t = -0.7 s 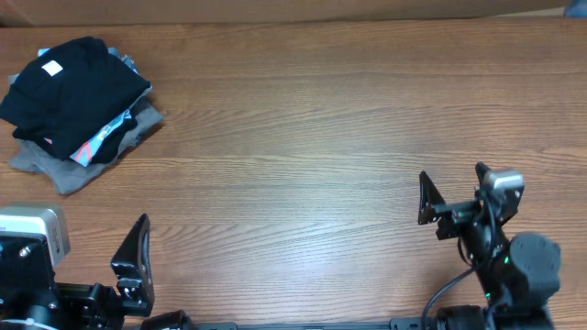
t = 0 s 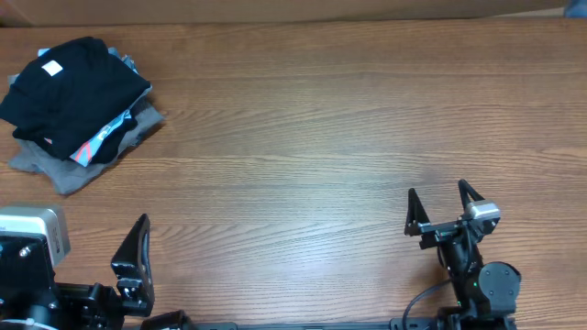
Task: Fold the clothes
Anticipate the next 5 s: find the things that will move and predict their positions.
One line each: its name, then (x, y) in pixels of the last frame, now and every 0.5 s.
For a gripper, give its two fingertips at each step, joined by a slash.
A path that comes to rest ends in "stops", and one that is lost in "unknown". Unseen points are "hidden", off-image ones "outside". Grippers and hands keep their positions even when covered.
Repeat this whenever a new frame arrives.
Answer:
robot's left gripper: (53, 208)/(143, 212) (53, 208)/(143, 212) (53, 208)/(143, 212) (50, 199)/(141, 204) (92, 155)/(163, 161) (150, 174)/(206, 187) (164, 185)/(215, 197) (170, 189)/(218, 200) stops

